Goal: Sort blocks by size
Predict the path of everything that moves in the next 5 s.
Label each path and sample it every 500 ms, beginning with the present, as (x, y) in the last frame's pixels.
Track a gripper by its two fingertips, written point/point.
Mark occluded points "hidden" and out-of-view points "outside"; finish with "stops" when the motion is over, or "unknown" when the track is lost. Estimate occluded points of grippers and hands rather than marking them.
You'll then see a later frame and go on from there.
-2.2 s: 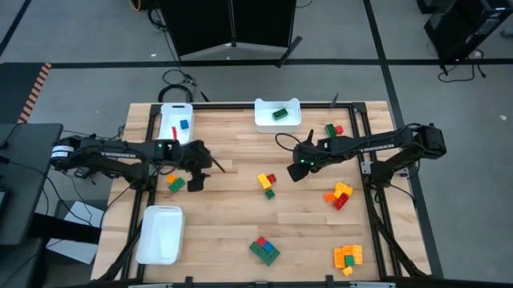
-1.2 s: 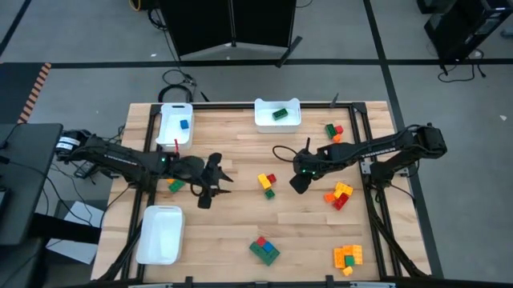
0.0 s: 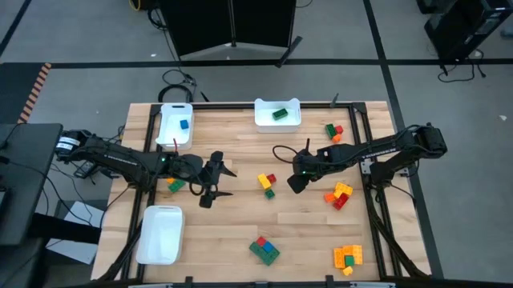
small red-orange block: (329, 197) (329, 197) (329, 197) (329, 197) (329, 197) hidden hidden hidden hidden (254, 168) (253, 167)
robot's left gripper: (237, 177)/(233, 194) (236, 177)/(233, 194) (236, 180)/(232, 197) (236, 181)/(232, 197) (236, 181)/(232, 197) (236, 178)/(233, 195) (236, 177)/(234, 193) (233, 160)/(236, 176) (233, 156)/(237, 172) (235, 155)/(239, 171) (241, 157)/(243, 174)
robot's right gripper: (296, 181)/(303, 176) (310, 179)/(317, 175) (315, 185)/(322, 180) (314, 189)/(323, 181) (320, 201)/(327, 187) (326, 204)/(329, 192) (328, 204)/(331, 194) (318, 202)/(321, 192) (276, 196)/(281, 186) (255, 181)/(259, 172) (247, 171)/(250, 163)

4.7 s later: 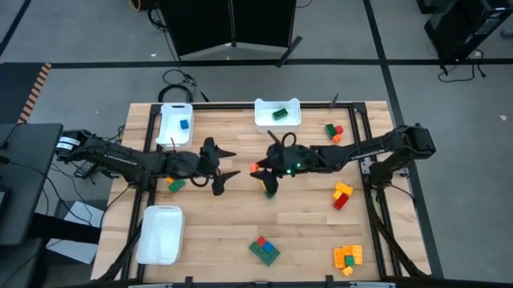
small red-orange block: (254, 168) (252, 166) (250, 165) (249, 165) (249, 165) (248, 166) (247, 167) (242, 166) (223, 167) (187, 184) hidden
robot's left gripper: (237, 156)/(241, 172) (244, 157)/(247, 174) (250, 157)/(253, 175) (251, 160)/(253, 173) (251, 161)/(253, 172) (251, 161)/(253, 171) (251, 162)/(253, 171) (251, 163)/(252, 172) (228, 162)/(230, 169) (177, 184)/(183, 189) (170, 205)/(176, 210)
robot's right gripper: (250, 174)/(253, 165) (247, 172)/(249, 163) (246, 172)/(248, 164) (246, 172)/(248, 164) (246, 172)/(248, 163) (245, 172)/(248, 162) (245, 172)/(248, 161) (254, 166)/(256, 157) (277, 170)/(284, 160) (281, 176)/(287, 167) (283, 186)/(289, 176)

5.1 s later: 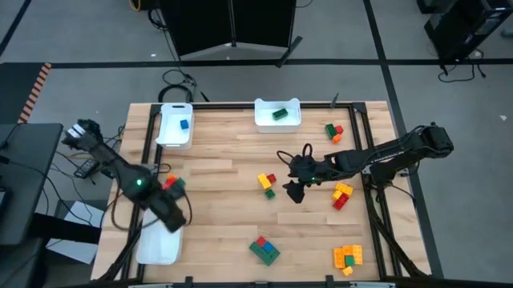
robot's left gripper: (171, 210)/(175, 217) (170, 220)/(170, 229) (171, 227)/(170, 236) (171, 228)/(170, 239) (165, 228)/(162, 243) (167, 217)/(166, 233) (194, 198)/(198, 214) (224, 189)/(233, 203) (240, 183)/(246, 194) (240, 181)/(244, 191) (226, 163)/(229, 173)
robot's right gripper: (283, 186)/(288, 176) (274, 185)/(280, 176) (270, 181)/(276, 174) (269, 180)/(275, 173) (269, 181)/(275, 174) (270, 181)/(275, 174) (270, 182)/(275, 174) (272, 192)/(275, 183) (288, 190)/(293, 181) (284, 173)/(291, 165) (282, 178)/(292, 170)

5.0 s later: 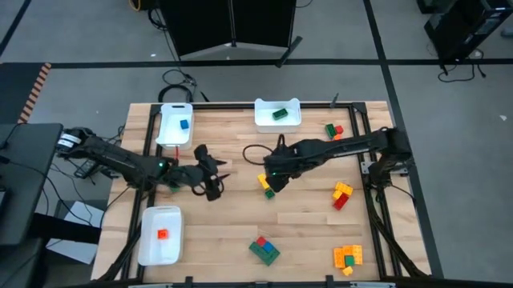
robot's right gripper: (282, 178)/(292, 170) (282, 192)/(293, 187) (284, 204)/(295, 197) (285, 218)/(302, 205) (281, 243)/(293, 229) (279, 249)/(289, 236) (280, 248)/(290, 233) (270, 256)/(280, 241) (275, 254)/(285, 240) (295, 240)/(305, 226) (295, 231)/(304, 216)

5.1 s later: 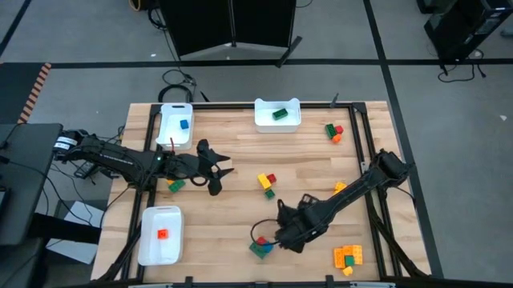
robot's left gripper: (230, 159)/(234, 168) (230, 159)/(233, 169) (231, 160)/(234, 170) (233, 158)/(236, 168) (233, 157)/(236, 167) (231, 155)/(235, 166) (222, 138)/(229, 146) (222, 138)/(229, 146) (223, 139)/(230, 148) (225, 140)/(231, 148) (230, 148)/(234, 157)
robot's right gripper: (295, 233)/(300, 216) (294, 247)/(284, 235) (294, 243)/(287, 234) (293, 236)/(289, 229) (269, 187)/(273, 179) (265, 125)/(271, 121) (272, 104)/(277, 101) (274, 119)/(279, 115) (270, 123)/(281, 114) (272, 108)/(283, 100) (273, 117)/(280, 111)

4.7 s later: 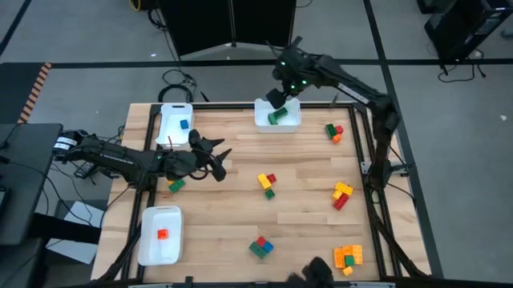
robot's left gripper: (225, 140)/(232, 149) (228, 152)/(232, 162) (200, 144)/(205, 153) (185, 151)/(189, 160) (188, 160)/(191, 169) (186, 154)/(192, 173) (180, 154)/(176, 172) (171, 164)/(166, 181) (175, 168)/(170, 183) (174, 168)/(170, 178) (177, 170)/(175, 176)
robot's right gripper: (272, 101)/(283, 92) (274, 138)/(275, 137) (278, 169)/(278, 169) (278, 178)/(278, 178) (278, 181)/(278, 181) (278, 180)/(278, 180) (277, 179)/(278, 178) stops

